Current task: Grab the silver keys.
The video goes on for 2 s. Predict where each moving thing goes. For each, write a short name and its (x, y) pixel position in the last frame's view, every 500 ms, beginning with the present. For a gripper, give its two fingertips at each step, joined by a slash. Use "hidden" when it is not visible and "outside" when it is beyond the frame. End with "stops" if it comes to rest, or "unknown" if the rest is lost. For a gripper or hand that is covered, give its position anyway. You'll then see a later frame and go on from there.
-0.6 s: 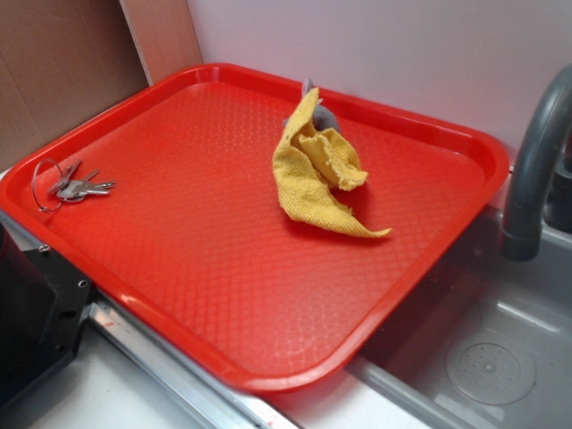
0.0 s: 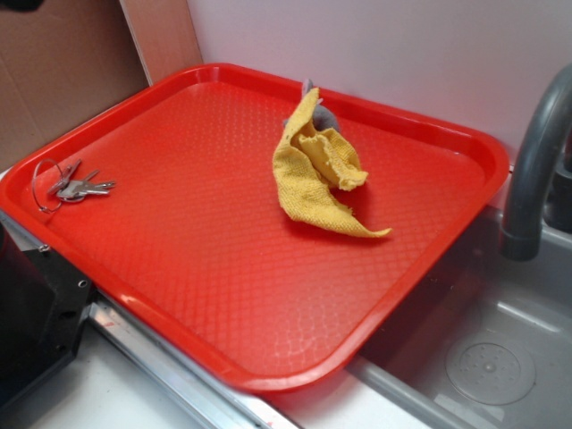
robot's right gripper: outside/(32, 3) outside/(59, 87) (3, 143)/(67, 144) (14, 163)/(70, 170) (35, 185)/(83, 188)

